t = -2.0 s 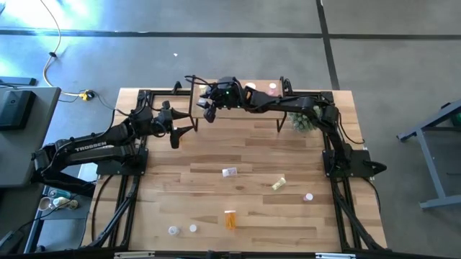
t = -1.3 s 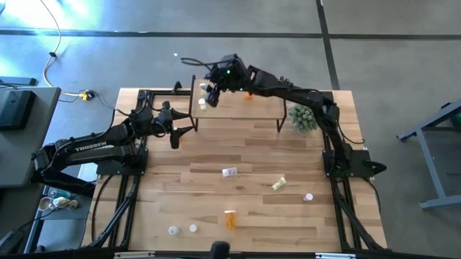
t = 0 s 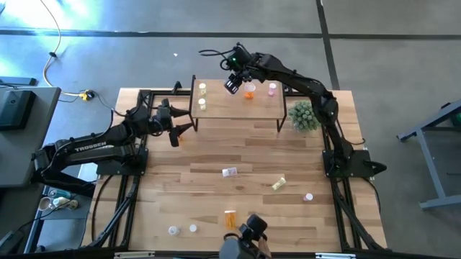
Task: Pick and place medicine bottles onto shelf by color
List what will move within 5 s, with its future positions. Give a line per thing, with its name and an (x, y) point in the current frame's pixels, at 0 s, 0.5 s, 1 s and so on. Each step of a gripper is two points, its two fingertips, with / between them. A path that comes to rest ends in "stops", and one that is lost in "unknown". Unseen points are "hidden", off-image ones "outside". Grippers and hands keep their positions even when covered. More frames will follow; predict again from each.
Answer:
robot's left gripper: (191, 113)/(194, 123) (191, 113)/(194, 124) (191, 113)/(194, 124) (191, 113)/(194, 124) (191, 113)/(194, 124) (191, 115)/(194, 125) (192, 119)/(194, 130) (196, 134)/(195, 146) (197, 151)/(194, 163) (198, 161)/(194, 173) (199, 157)/(196, 169)
robot's right gripper: (232, 79)/(238, 73) (234, 83)/(239, 77) (230, 85)/(235, 80) (230, 79)/(235, 74) (238, 83)/(242, 76) (244, 108)/(247, 100) (253, 130)/(256, 122) (269, 148)/(273, 141) (257, 159)/(261, 153) (237, 162)/(239, 154) (229, 165)/(230, 152)

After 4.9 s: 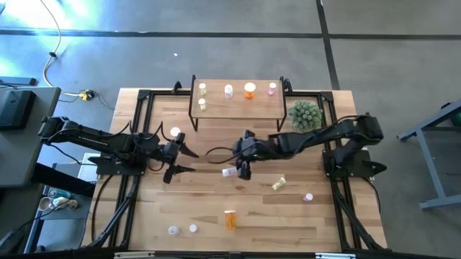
white medicine bottle: (230, 172) (230, 172) (230, 172) (230, 172) (229, 171) (217, 160) (205, 148) (199, 142) (196, 142) stops
robot's left gripper: (199, 158)/(196, 170) (199, 157)/(196, 169) (199, 157)/(196, 169) (199, 156)/(196, 169) (199, 155)/(197, 167) (200, 150)/(198, 163) (202, 141)/(201, 154) (199, 135)/(198, 149) (199, 135)/(198, 148) (199, 134)/(199, 147) (201, 136)/(201, 145)
robot's right gripper: (229, 163)/(231, 150) (231, 172)/(231, 161) (232, 177)/(232, 166) (232, 177)/(233, 170) (232, 175)/(232, 169) (225, 166)/(225, 159) (208, 150)/(208, 143) (203, 148)/(204, 141) (200, 149)/(200, 142) stops

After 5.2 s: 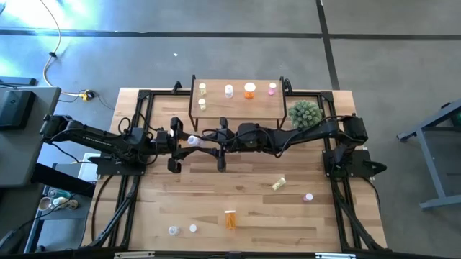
white medicine bottle: (195, 141) (197, 139) (197, 146) (199, 148) (200, 148) (202, 147) (202, 147) (202, 146) (202, 146) (212, 124) (223, 101)
robot's left gripper: (201, 137)/(201, 145) (202, 136)/(203, 143) (201, 145)/(202, 152) (202, 147)/(203, 154) (204, 148)/(205, 155) (205, 146)/(206, 152) (205, 144)/(206, 151) (205, 144)/(206, 151) (205, 143)/(206, 152) (204, 139)/(206, 152) (204, 139)/(206, 152)
robot's right gripper: (198, 150)/(199, 142) (204, 153)/(206, 141) (212, 149)/(215, 137) (199, 136)/(201, 122) (197, 149)/(199, 137) (198, 152)/(200, 140) (199, 151)/(200, 143) (199, 150)/(200, 144) (200, 150)/(200, 144) (206, 137)/(207, 131) (217, 103)/(219, 97)

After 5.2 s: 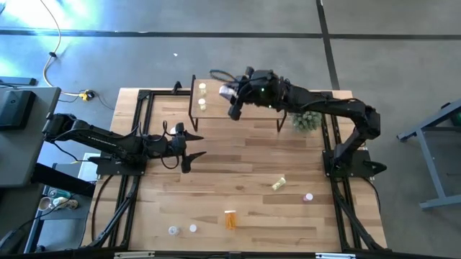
white medicine bottle: (227, 92) (227, 96) (227, 101) stops
robot's right gripper: (221, 93)/(224, 87) (226, 100)/(229, 96) (221, 104)/(224, 100) (223, 105)/(226, 101) (223, 105)/(228, 99) (223, 100)/(229, 93) (228, 74)/(235, 67) (227, 74)/(235, 69) (227, 86)/(235, 82) (226, 90)/(234, 85) (225, 91)/(232, 87)

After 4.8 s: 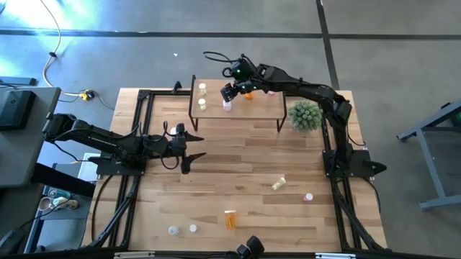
robot's left gripper: (204, 140)/(206, 153) (204, 140)/(206, 153) (204, 140)/(206, 153) (204, 141)/(206, 153) (204, 141)/(206, 154) (204, 141)/(206, 154) (203, 142)/(205, 155) (202, 149)/(203, 162) (194, 151)/(197, 163) (185, 152)/(190, 162) (174, 148)/(181, 156)
robot's right gripper: (225, 91)/(233, 87) (224, 92)/(231, 88) (222, 93)/(229, 88) (223, 90)/(230, 85) (225, 103)/(230, 95) (227, 139)/(230, 129) (226, 162)/(228, 151) (228, 173)/(230, 162) (232, 177)/(235, 166) (235, 174)/(237, 163) (236, 168)/(239, 157)

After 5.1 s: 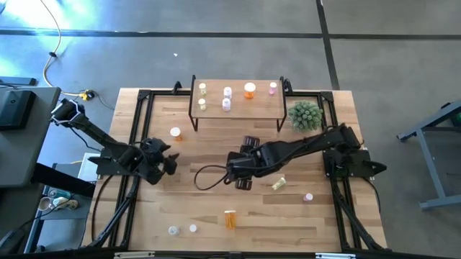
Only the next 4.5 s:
robot's left gripper: (171, 147)/(179, 154) (167, 141)/(176, 146) (166, 140)/(176, 145) (165, 136)/(175, 141) (166, 134)/(176, 138) (168, 132)/(178, 136) (170, 130)/(180, 135) (172, 131)/(182, 135) stops
robot's right gripper: (237, 166)/(239, 155) (236, 156)/(239, 145) (235, 151)/(239, 140) (234, 143)/(238, 133) (231, 133)/(236, 123) stops

